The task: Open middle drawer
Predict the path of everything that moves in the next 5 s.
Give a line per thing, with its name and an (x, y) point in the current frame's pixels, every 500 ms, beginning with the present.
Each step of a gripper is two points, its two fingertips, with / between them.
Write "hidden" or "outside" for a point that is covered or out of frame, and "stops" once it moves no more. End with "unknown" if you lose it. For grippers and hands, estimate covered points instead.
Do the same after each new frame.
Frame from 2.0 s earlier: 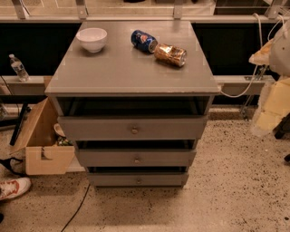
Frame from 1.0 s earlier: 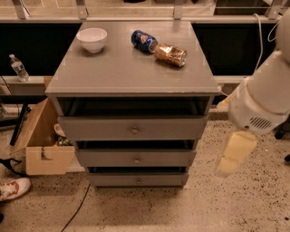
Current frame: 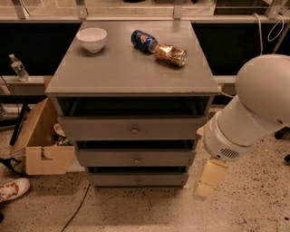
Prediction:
robot gripper: (198, 132)/(199, 198) (184, 151)/(188, 208) (176, 154)/(181, 208) (169, 154)/(175, 205) (159, 153)/(166, 201) (155, 152)/(163, 197) (155, 151)/(163, 195) (159, 148)/(167, 191) (164, 146)/(173, 186) (169, 145)/(175, 184) (170, 143)/(175, 180)

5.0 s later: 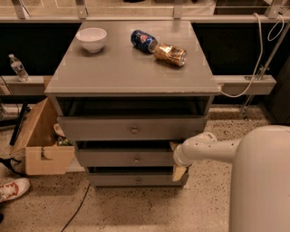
gray wooden drawer with round knob: (136, 152) (136, 153) (136, 154) (135, 156) (135, 157) (135, 157) (135, 157) (135, 157) (135, 163) (135, 170) (135, 173)
robot gripper: (170, 143)/(175, 180) (171, 143)/(174, 177) (173, 147)/(173, 169) (175, 150)/(175, 169) (176, 146)/(176, 177) (176, 145)/(179, 184) (174, 147)/(179, 187) (175, 153)/(181, 189) (176, 165)/(180, 188) (177, 177)/(179, 190) (179, 183)/(179, 198)

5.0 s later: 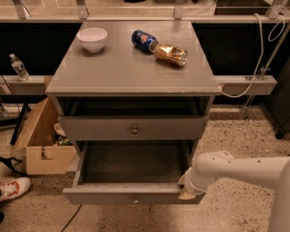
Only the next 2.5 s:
robot gripper: (179, 183)/(179, 198) (179, 184)/(179, 198) (179, 184)/(179, 200) (179, 185)/(178, 200) (179, 185)/(178, 201) (185, 176)/(188, 215)

